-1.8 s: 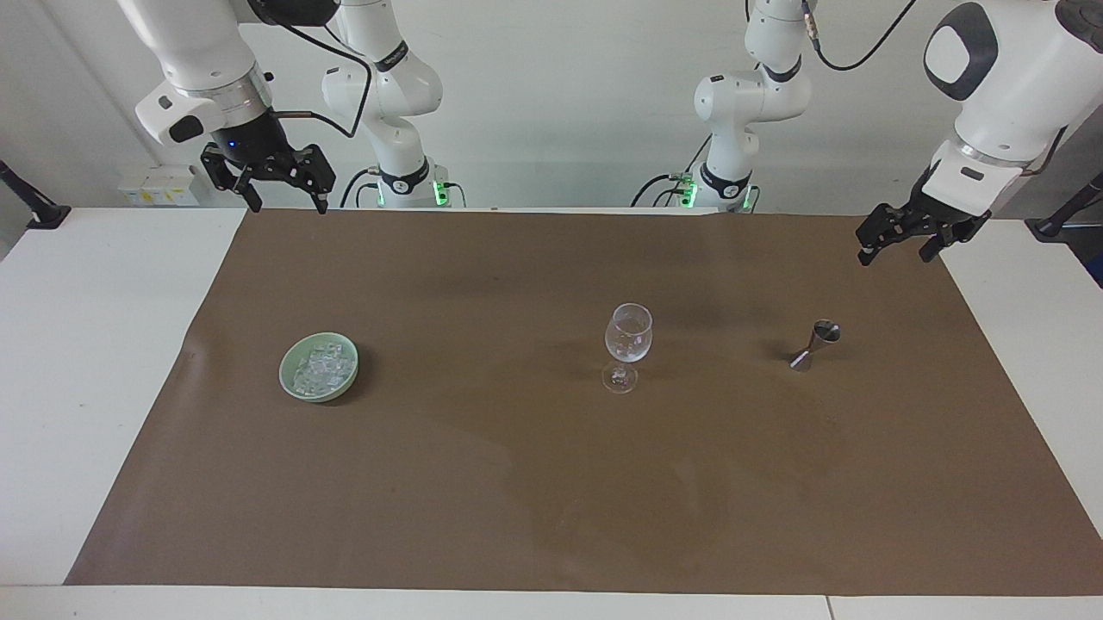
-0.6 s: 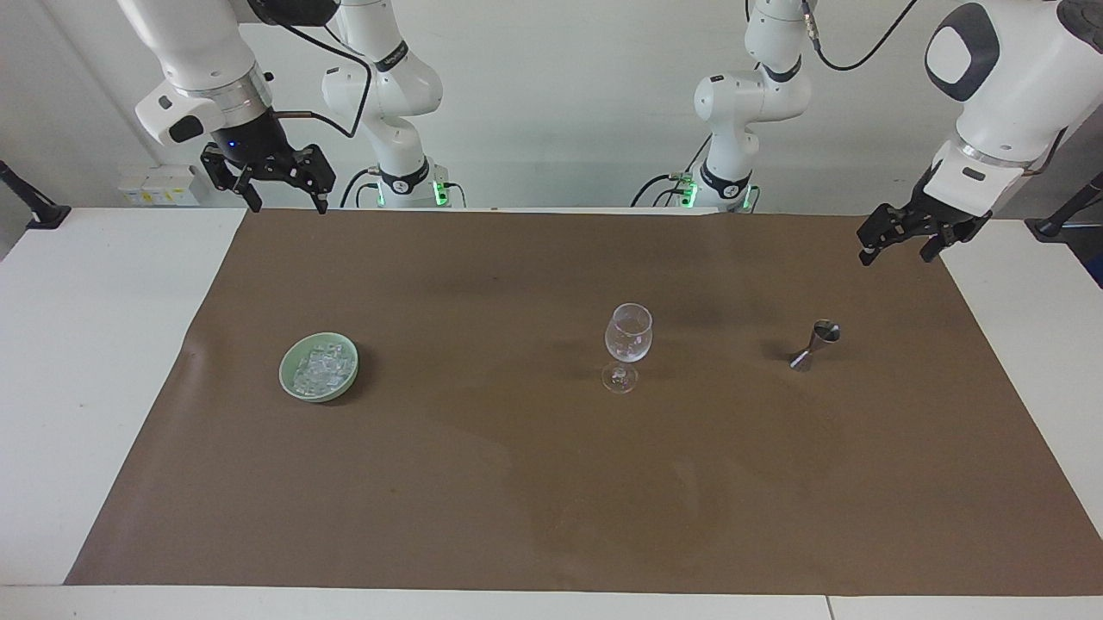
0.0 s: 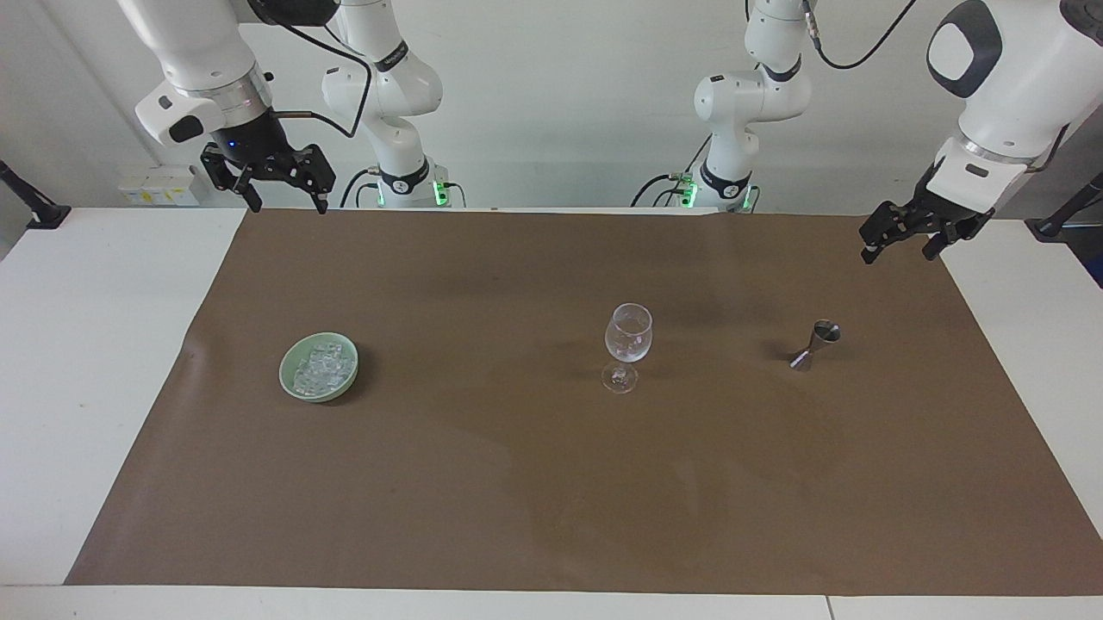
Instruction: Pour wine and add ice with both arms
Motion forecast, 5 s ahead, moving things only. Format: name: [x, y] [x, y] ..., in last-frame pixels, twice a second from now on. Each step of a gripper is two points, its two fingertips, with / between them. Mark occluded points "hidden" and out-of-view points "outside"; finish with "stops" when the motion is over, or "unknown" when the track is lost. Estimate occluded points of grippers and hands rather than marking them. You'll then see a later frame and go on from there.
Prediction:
robot's left gripper: [871, 259]/[927, 255] [867, 258]/[924, 255] [871, 255]/[926, 250] [883, 264]/[914, 236] [895, 266]/[892, 224] [869, 262]/[860, 216] [870, 288]/[857, 239] [875, 290]/[859, 239] [886, 284]/[868, 233] [901, 302]/[879, 257] [896, 320]/[874, 280]

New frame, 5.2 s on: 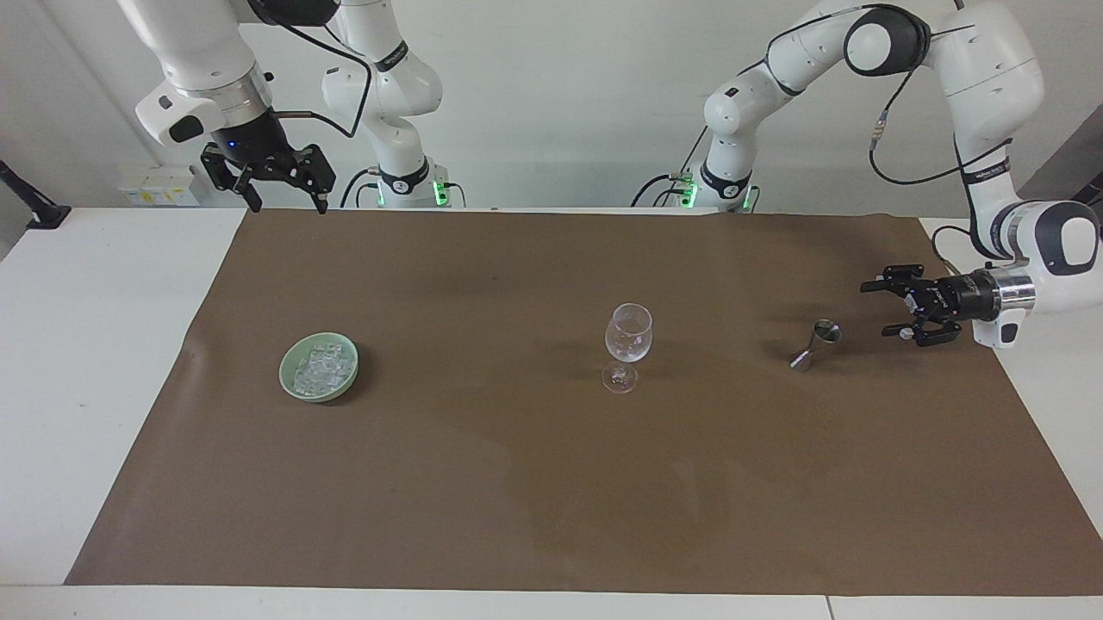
robot's left gripper: [886, 329]/[865, 289] [871, 341]/[852, 302] [857, 349]/[840, 312] [845, 362]/[828, 325] [831, 368]/[814, 330] [824, 370]/[807, 332] [820, 371]/[802, 334] [812, 365]/[800, 341] [809, 361]/[802, 346] stops

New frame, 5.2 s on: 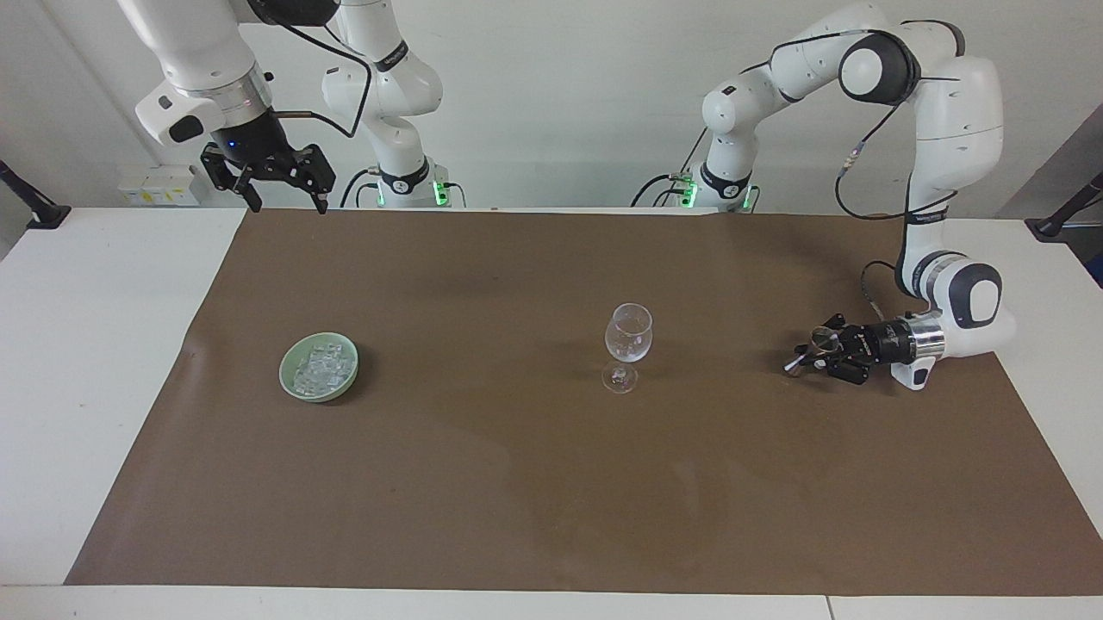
metal jigger: [812, 351] [795, 345] [772, 328] [748, 318] [725, 318] [703, 321] [685, 326] [684, 326] [682, 325] [677, 324] [672, 322]
robot's left gripper: [803, 362]/[799, 352] [787, 356]/[784, 346] [761, 336]/[758, 327] [739, 331]/[737, 321] [721, 329]/[718, 319] [696, 336]/[694, 326] [677, 342]/[674, 332] [681, 341]/[679, 331] [679, 340]/[678, 331] stops

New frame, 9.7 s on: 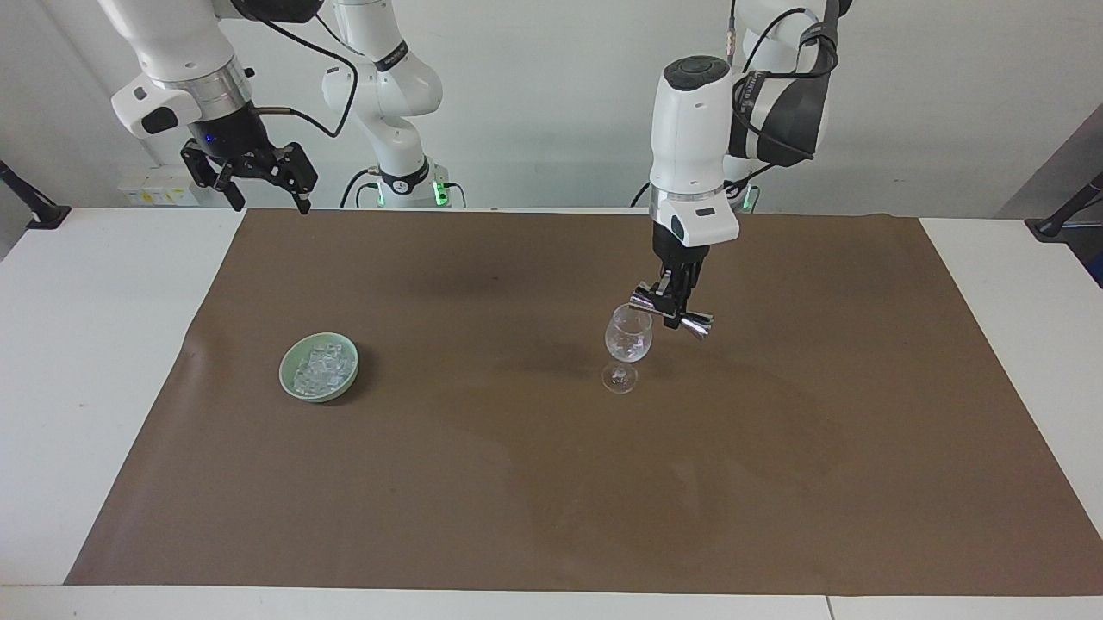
metal jigger: [670, 310] [677, 315] [708, 330] [726, 333] [742, 328] [763, 322] [787, 324] [806, 330] [817, 338] [829, 351] [826, 368]
robot's left gripper: [673, 326]/[678, 318] [679, 328]/[684, 321] [710, 343]/[712, 334] [724, 347]/[724, 338] [741, 346]/[739, 336] [755, 331]/[751, 322] [785, 338]/[779, 328] [799, 339]/[793, 329] [811, 352]/[805, 341] [822, 364]/[815, 353] [821, 381]/[815, 371]
robot's right gripper: [242, 206]/[303, 209] [246, 226]/[307, 229] [258, 263]/[319, 258] [270, 299]/[328, 285] [274, 340]/[328, 323] [285, 362]/[336, 345] [290, 366]/[337, 350] [296, 368]/[332, 356] [299, 370]/[327, 361] [305, 370]/[323, 364] [306, 369]/[319, 365]

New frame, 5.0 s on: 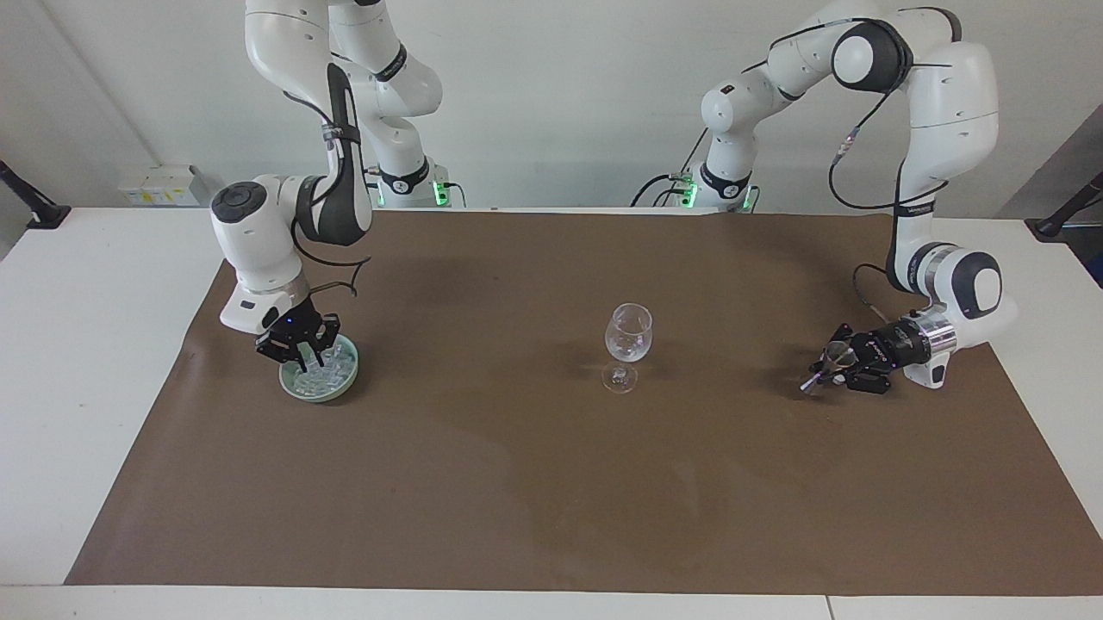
clear ice cube: [314, 363] [305, 348] [328, 338] [356, 328] [380, 309] [448, 299] [522, 303] [585, 305] [617, 315] [629, 310] [632, 309]
robot's left gripper: [821, 381]/[815, 371] [816, 387]/[810, 377] [818, 387]/[811, 378] [825, 392]/[809, 367] [849, 394]/[822, 353] [873, 387]/[848, 347] [887, 366]/[872, 328] [882, 338]/[890, 310] [865, 314]/[891, 296] [845, 308]/[888, 302] [814, 290]/[868, 293]
robot's right gripper: [306, 369]/[319, 365] [299, 352]/[313, 348] [322, 336]/[336, 334] [350, 328]/[365, 326] [371, 309]/[386, 308] [442, 296]/[458, 296] [520, 303]/[534, 302] [584, 302]/[598, 301] [613, 316]/[626, 316] [626, 310]/[640, 309] [630, 307]/[644, 306]

